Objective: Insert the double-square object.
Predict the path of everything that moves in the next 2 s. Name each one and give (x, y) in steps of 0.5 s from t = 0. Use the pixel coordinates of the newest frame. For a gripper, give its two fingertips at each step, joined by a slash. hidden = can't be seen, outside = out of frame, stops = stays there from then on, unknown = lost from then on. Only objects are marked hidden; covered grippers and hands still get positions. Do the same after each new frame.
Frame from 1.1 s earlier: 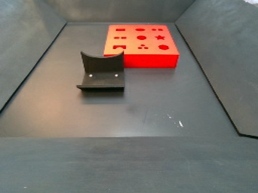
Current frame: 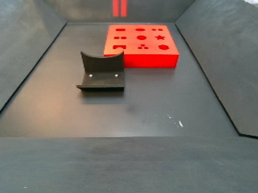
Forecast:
red double-square peg: (120, 1) (118, 13) (118, 21) (119, 28) (119, 35)
robot gripper: outside (109, 8)/(125, 8) (110, 17)/(125, 16) (111, 25)/(126, 24) (112, 33)/(126, 33)

